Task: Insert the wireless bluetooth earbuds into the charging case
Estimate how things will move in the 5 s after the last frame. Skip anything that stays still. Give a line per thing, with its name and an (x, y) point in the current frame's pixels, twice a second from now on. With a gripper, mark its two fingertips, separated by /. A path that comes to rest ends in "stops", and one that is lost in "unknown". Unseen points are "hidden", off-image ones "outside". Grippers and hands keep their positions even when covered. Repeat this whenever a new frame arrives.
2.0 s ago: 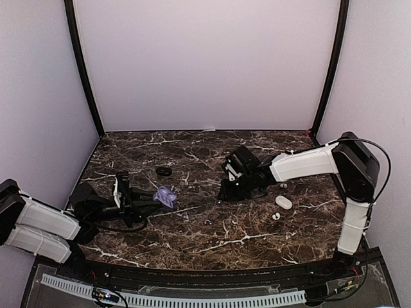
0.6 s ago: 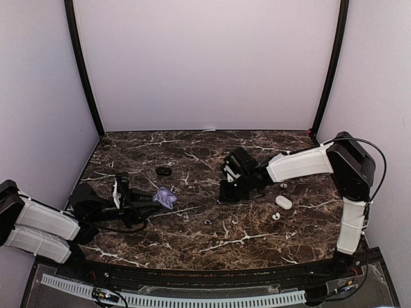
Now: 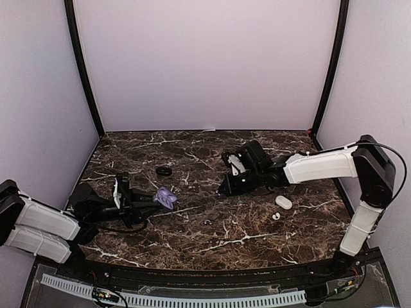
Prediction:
purple charging case: (165, 197) (166, 208) (173, 206) (177, 200) stops
purple earbud: (219, 193) (220, 184) (215, 179) (194, 200) (189, 201) (186, 202) (182, 202) (180, 202) (180, 203) stops
robot's left gripper: (160, 197)/(160, 205) (160, 207)/(159, 215) (169, 203)/(167, 213) (172, 198)/(170, 207) stops
robot's right gripper: (220, 190)/(220, 190) (222, 183)/(222, 183) (218, 180)/(218, 179) (197, 200)/(197, 200) (188, 202)/(188, 202) (184, 203)/(184, 203) (184, 201)/(184, 201) (183, 200)/(183, 200) (183, 202)/(183, 202) stops

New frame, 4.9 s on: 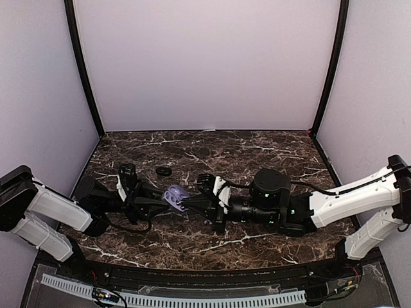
purple charging case: (177, 198) (176, 198) (175, 198) (171, 197) (166, 198) (164, 204) (164, 207) (163, 205) stops
purple earbud: (179, 205) (179, 205) (178, 205) (175, 204) (170, 205) (167, 211) (167, 214) (166, 211) stops
robot's left gripper: (171, 196)/(169, 204) (172, 197)/(169, 205) (170, 196)/(167, 205) (167, 195)/(164, 205) (161, 197)/(160, 206) (160, 204)/(159, 211) (159, 205)/(158, 213) (158, 204)/(158, 212) stops
robot's right gripper: (182, 204)/(183, 203) (180, 206)/(180, 204) (185, 208)/(188, 198) (201, 210)/(204, 201) (221, 206)/(224, 201) (218, 212)/(221, 209) (214, 215)/(217, 212) (212, 216)/(214, 213) (209, 224)/(211, 221) (208, 224)/(211, 221) (208, 227)/(210, 224)

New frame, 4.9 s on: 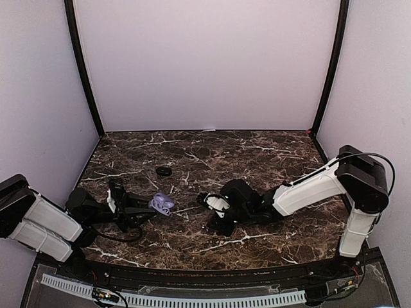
purple earbud: (205, 228) (206, 226) (205, 226) (205, 225) (203, 225) (201, 225) (199, 226) (197, 226) (194, 229) (192, 231) (191, 232)
robot's right gripper: (208, 226)/(210, 223) (207, 227)/(209, 225) (208, 223)/(211, 220) (208, 224)/(211, 221) (205, 225)/(208, 222) (203, 225)/(205, 222) (201, 224)/(203, 222) (199, 225)/(200, 223) (197, 228)/(198, 227) (194, 228)/(195, 228) (193, 229)/(194, 229)

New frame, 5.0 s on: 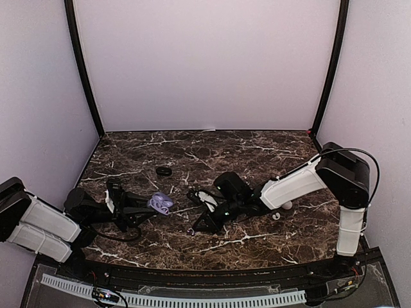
purple charging case: (160, 202) (160, 202) (160, 202) (157, 200) (148, 183) stops
purple earbud: (164, 209) (164, 209) (164, 209) (161, 207) (153, 188) stops
purple earbud: (191, 232) (188, 235) (187, 240) (187, 241) (187, 240) (187, 240) (187, 240) (187, 240) (187, 240) (187, 241) (185, 242)
robot's left gripper: (155, 201)/(155, 210) (155, 202)/(155, 210) (155, 202)/(155, 210) (152, 199)/(152, 208) (142, 183)/(145, 189) stops
robot's right gripper: (194, 229)/(194, 229) (191, 230)/(193, 227) (188, 236)/(190, 230) (187, 240)/(190, 232) (193, 238)/(204, 216) (192, 241)/(201, 219) (188, 250)/(192, 233) (186, 249)/(188, 239) (185, 249)/(187, 237) (179, 248)/(182, 234) (181, 245)/(183, 236)

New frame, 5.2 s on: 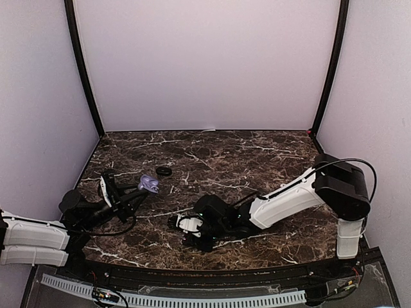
purple earbud: (186, 241) (204, 234) (214, 231) (214, 232) (214, 232) (213, 233) (214, 232) (216, 230) (217, 228) (218, 226) (219, 225)
robot's right gripper: (184, 244)/(186, 237) (205, 236)/(207, 231) (212, 239)/(218, 227) (212, 222)/(215, 217) (212, 235)/(213, 232) (209, 236)/(210, 234) (212, 233)/(214, 230) (216, 228)/(218, 226) (216, 229)/(219, 225) (218, 226)/(222, 222) (220, 222)/(225, 218)

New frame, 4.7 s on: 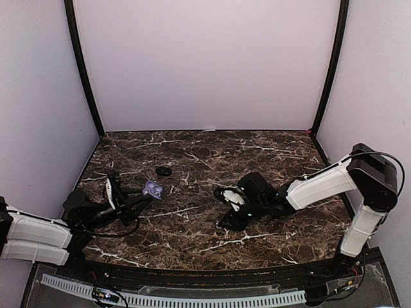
purple charging case: (153, 189) (153, 189) (153, 189) (153, 189) (153, 189) (156, 192) (162, 197) (162, 194) (152, 184) stops
purple earbud: (157, 194) (157, 194) (157, 194) (157, 194) (157, 194) (160, 197) (165, 203) (165, 200) (157, 189) stops
robot's left gripper: (147, 190)/(150, 196) (148, 191)/(151, 197) (147, 190)/(150, 196) (147, 190)/(150, 196) (148, 191)/(151, 197) (148, 191)/(151, 197) (153, 195)/(155, 201) (159, 198)/(160, 205) (146, 183)/(149, 188) stops
robot's right gripper: (220, 224)/(224, 220) (220, 221)/(224, 217) (221, 221)/(226, 216) (220, 226)/(224, 219) (218, 235)/(221, 225) (217, 230)/(219, 225) (220, 227)/(222, 223) (210, 218)/(212, 211) (206, 223)/(206, 215) (209, 228)/(209, 222) (217, 232)/(218, 226)

